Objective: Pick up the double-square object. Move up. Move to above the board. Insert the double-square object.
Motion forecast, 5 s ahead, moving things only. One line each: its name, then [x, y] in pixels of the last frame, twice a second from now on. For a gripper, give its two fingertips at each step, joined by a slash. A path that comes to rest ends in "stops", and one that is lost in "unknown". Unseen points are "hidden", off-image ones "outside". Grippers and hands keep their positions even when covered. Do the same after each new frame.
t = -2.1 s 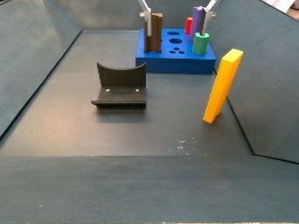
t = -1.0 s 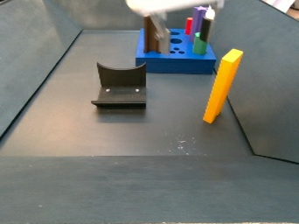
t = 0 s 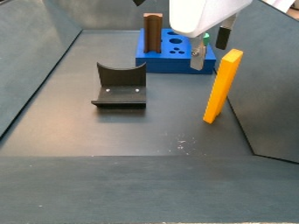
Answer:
yellow double-square peg: [222, 86] [222, 86] [222, 86] [222, 86] [222, 86] [222, 86] [222, 85] [222, 84] [222, 82] [222, 79] [226, 59]
gripper: [198, 66]/[219, 49] [207, 70]/[227, 52] [213, 74]/[230, 54] [213, 81]/[227, 62] [211, 88]/[226, 68] [215, 90]/[230, 70] [221, 91]/[236, 71] [227, 81]/[234, 73] [226, 82]/[233, 73] [226, 77]/[232, 69] [232, 58]/[240, 50]

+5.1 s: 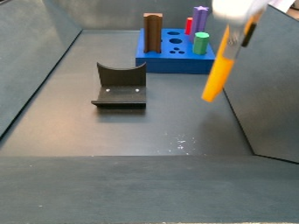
yellow double-square peg: [227, 55] [212, 30] [195, 7] [187, 1] hidden hidden hidden [152, 14] [153, 19] stops
gripper: [231, 55]/[239, 47] [221, 23]/[231, 18] outside outside outside outside outside [145, 1]/[158, 1] [146, 7]/[158, 7] stops

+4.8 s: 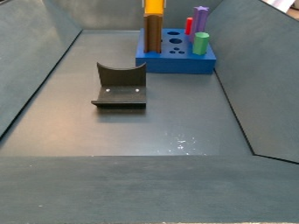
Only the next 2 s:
yellow double-square peg: [154, 19] [155, 19] [156, 20] [156, 25] [156, 29]
gripper: [147, 6]/[160, 7] [148, 7]/[161, 8] [149, 7]/[162, 8] [150, 19]/[162, 19] [150, 24]/[162, 24]

